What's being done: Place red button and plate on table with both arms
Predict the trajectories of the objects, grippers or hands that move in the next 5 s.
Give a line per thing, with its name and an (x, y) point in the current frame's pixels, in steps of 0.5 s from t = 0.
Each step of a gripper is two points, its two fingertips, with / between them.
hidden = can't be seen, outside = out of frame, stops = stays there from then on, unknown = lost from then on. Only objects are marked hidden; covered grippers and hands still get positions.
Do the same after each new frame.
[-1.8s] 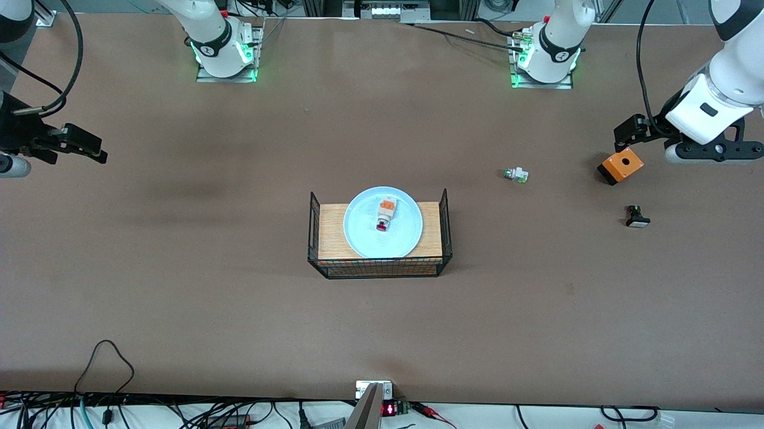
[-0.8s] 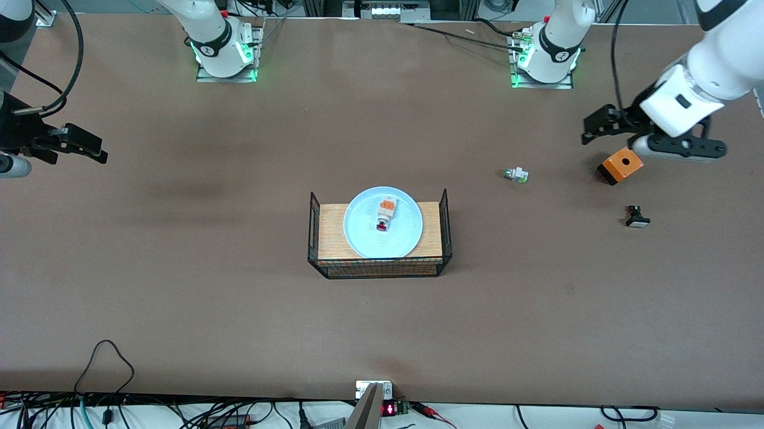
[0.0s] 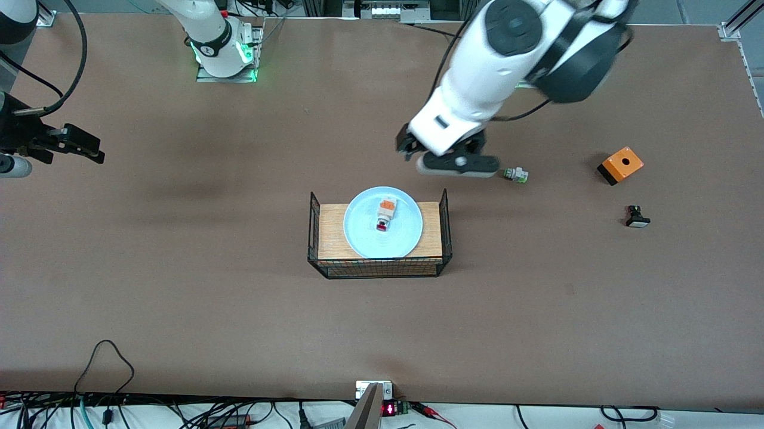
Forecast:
red push button with white and orange body: (386, 213) (386, 213) (386, 213) (386, 213) hidden hidden hidden hidden (583, 250) stops
robot's left gripper: (406, 158)/(448, 161) (371, 202)/(410, 206) (362, 208)/(397, 214) (373, 202)/(394, 206) (381, 203)/(398, 206) (478, 197)/(497, 198) (579, 214)/(597, 218) (584, 238)/(599, 243) (576, 243)/(590, 247) (574, 235)/(607, 245) (595, 191)/(637, 196)
robot's right gripper: (56, 160)/(102, 160) (57, 160)/(104, 160) (57, 160)/(104, 160) (57, 160)/(104, 160) (60, 161)/(106, 160) (59, 160)/(106, 160) (59, 161)/(106, 160) (88, 162)/(129, 167) (218, 160)/(253, 179) (307, 170)/(331, 198) (329, 187)/(346, 216)

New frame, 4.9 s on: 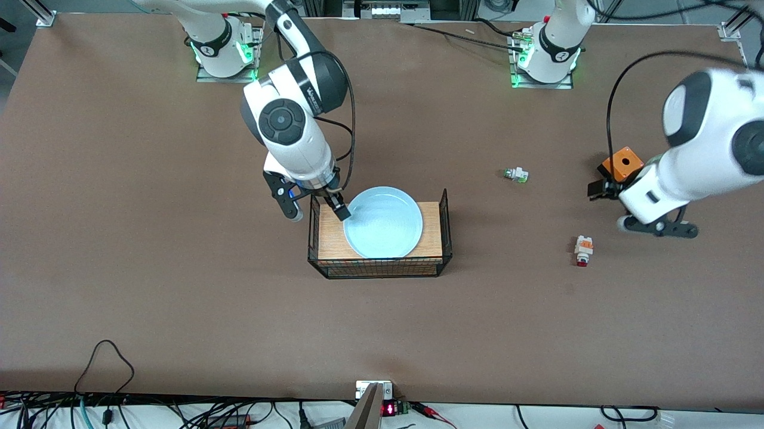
light blue plate: (383, 222) (383, 222) (383, 223) (382, 225) (381, 220) (351, 179) (272, 185) (193, 201) (200, 206) (207, 207) (210, 209)
robot's left gripper: (592, 196)/(633, 201) (614, 167)/(659, 172) (614, 161)/(659, 166) (609, 159)/(655, 164) stops
robot's right gripper: (328, 185)/(345, 215) (341, 190)/(358, 218) (347, 194)/(361, 216) (356, 206)/(359, 209) (359, 198)/(360, 200) (328, 142)/(329, 143) (222, 180)/(223, 181) (154, 194)/(155, 194) (168, 208)/(169, 208) (176, 210)/(178, 210) (163, 207)/(187, 208)

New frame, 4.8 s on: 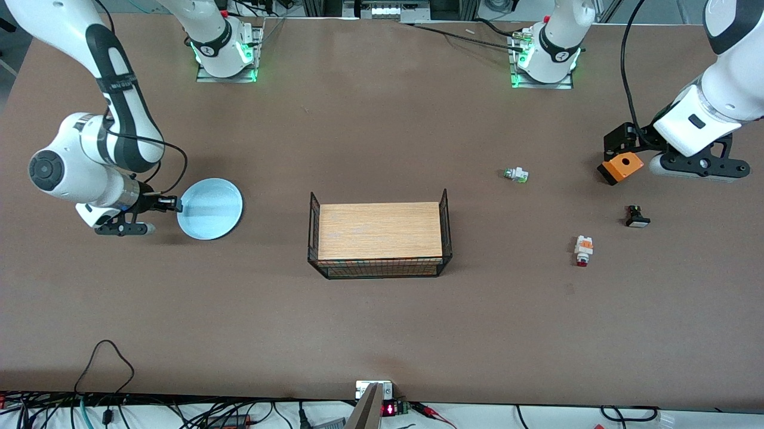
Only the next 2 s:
robot's right gripper: (169, 210)/(183, 210) (148, 202)/(183, 203) (89, 184)/(131, 186) (59, 174)/(101, 178) (61, 156)/(103, 159)

